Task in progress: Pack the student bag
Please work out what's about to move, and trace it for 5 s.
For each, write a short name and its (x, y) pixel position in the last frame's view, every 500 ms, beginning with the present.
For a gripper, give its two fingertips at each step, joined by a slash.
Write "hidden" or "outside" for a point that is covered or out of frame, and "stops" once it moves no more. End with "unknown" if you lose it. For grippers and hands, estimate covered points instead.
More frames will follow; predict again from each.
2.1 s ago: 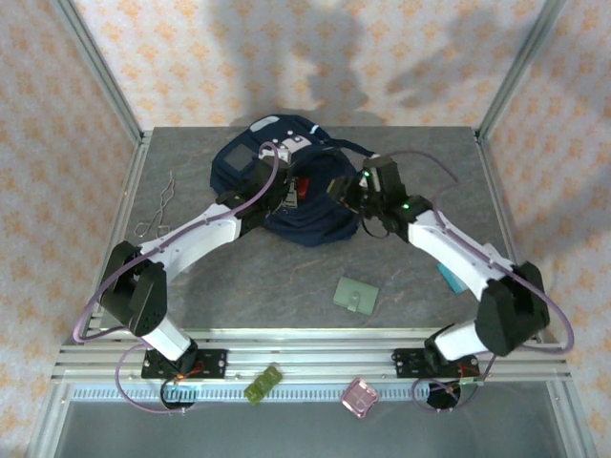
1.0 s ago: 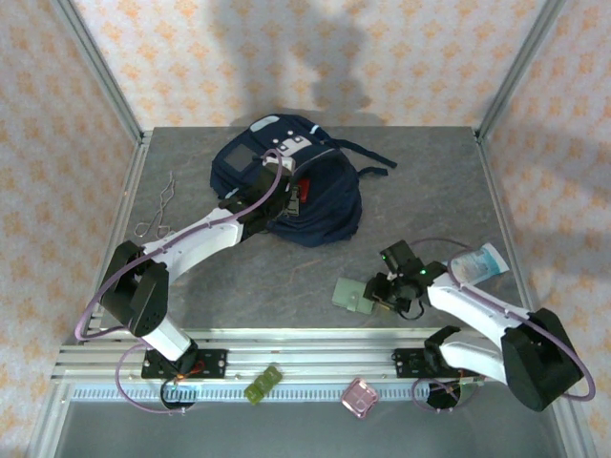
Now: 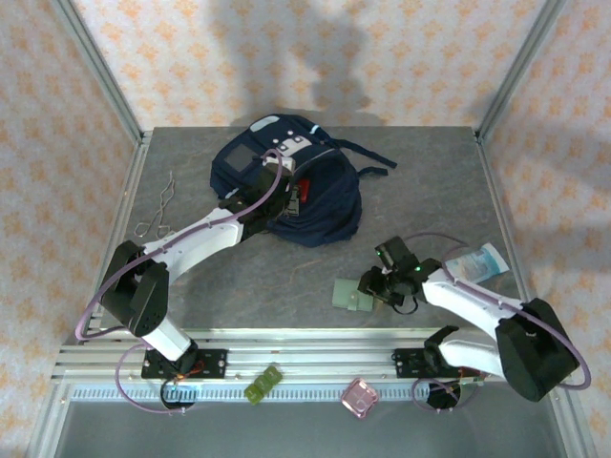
green wallet: (353, 295) (350, 275) (345, 266) (341, 269) (340, 268) (336, 265) (339, 251) (335, 213) (330, 189) (328, 174) (325, 171)
left gripper: (292, 179)/(295, 182) (293, 180)/(296, 183) (293, 180)/(296, 183) (293, 180)/(296, 183) (293, 180)/(296, 183) (293, 180)/(296, 183) (293, 179)/(296, 182) (292, 175)/(294, 178) (298, 178)/(301, 181) (310, 183)/(313, 186) (322, 198)/(325, 201)
right gripper: (361, 283)/(368, 295) (359, 264)/(362, 273) (357, 254)/(358, 263) (353, 259)/(358, 268) (349, 259)/(354, 268) (347, 256)/(349, 264) (353, 240)/(352, 247) (354, 201)/(351, 208) (344, 176)/(344, 183) (336, 158)/(339, 167) (331, 159)/(334, 167)

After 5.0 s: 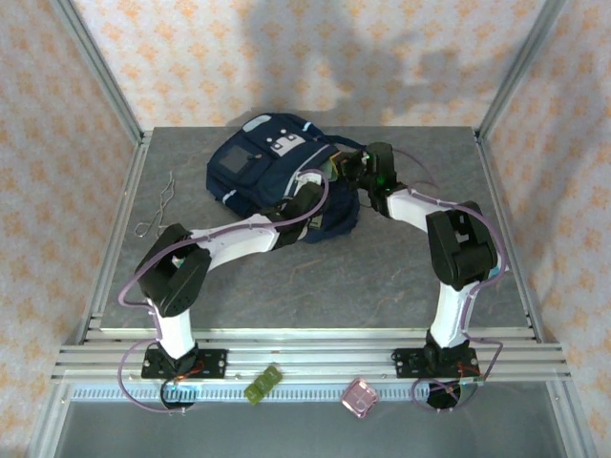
navy blue backpack: (284, 176) (285, 176) (285, 176) (285, 176) (285, 176) (288, 179) (290, 181) (296, 184) (301, 186) stops
left gripper: (322, 198)/(325, 201) (316, 177)/(319, 179) (317, 179)/(319, 182) (315, 187)/(318, 190) (312, 181)/(314, 184) (312, 173)/(314, 176) (313, 171)/(316, 173) (330, 176)/(333, 181) (332, 183)/(336, 194) (300, 186)/(306, 200) (298, 187)/(305, 201)
right gripper: (331, 159)/(334, 167) (334, 165)/(337, 173) (335, 164)/(337, 172) (336, 164)/(339, 172) (340, 163)/(342, 171) (339, 158)/(341, 167) (332, 161)/(336, 175) (344, 171)/(347, 189) (359, 186)/(353, 198) (345, 208)/(339, 221) (326, 219)/(323, 231)

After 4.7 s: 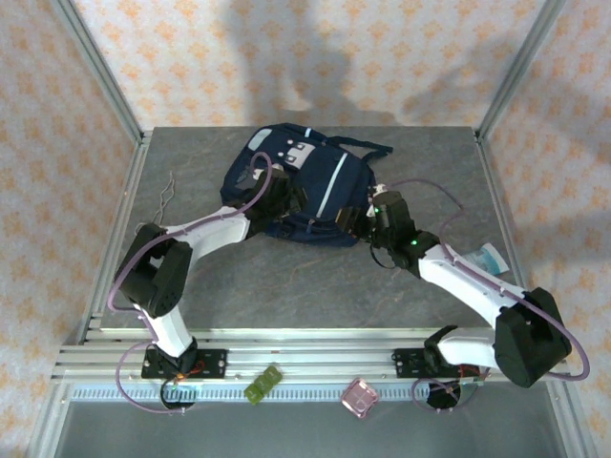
navy blue backpack: (300, 185) (306, 184) (308, 186) (309, 189) (313, 189) (320, 189) (322, 191) (322, 191) (325, 192) stops
left gripper: (301, 188)/(306, 202) (297, 186)/(304, 200) (299, 186)/(306, 201) (301, 187)/(308, 202) (302, 182)/(309, 197) (298, 173)/(304, 188) (296, 184)/(301, 198) (298, 195)/(303, 209) (288, 179)/(293, 193) (277, 163)/(284, 177) (288, 194)/(294, 206)
right gripper: (342, 210)/(337, 222) (316, 225)/(313, 238) (325, 224)/(322, 236) (334, 222)/(332, 234) (335, 225)/(333, 237) (319, 231)/(319, 244) (304, 232)/(306, 246) (304, 231)/(306, 245) (306, 228)/(308, 243) stops

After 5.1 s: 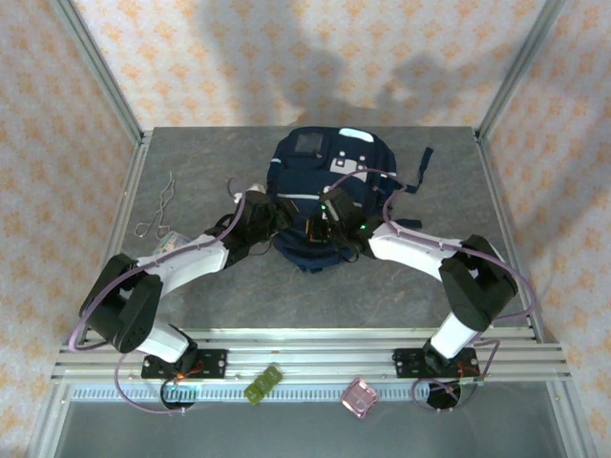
navy blue backpack: (328, 194) (330, 193) (324, 188) (319, 184) (316, 185) stops
left gripper: (291, 200)/(298, 212) (289, 200)/(295, 210) (283, 194)/(289, 204) (279, 188)/(284, 199) (273, 183)/(279, 194) (286, 189)/(293, 201) (293, 202)/(299, 212) (273, 188)/(287, 193) (245, 169)/(270, 168) (199, 158)/(241, 153) (160, 221)/(206, 206)
right gripper: (307, 224)/(309, 239) (307, 223)/(309, 239) (329, 214)/(328, 226) (346, 206)/(344, 216) (335, 211)/(334, 223) (318, 219)/(320, 233) (318, 223)/(320, 237) (333, 208)/(345, 217) (352, 188)/(377, 191) (391, 177)/(434, 182) (431, 211)/(475, 236)

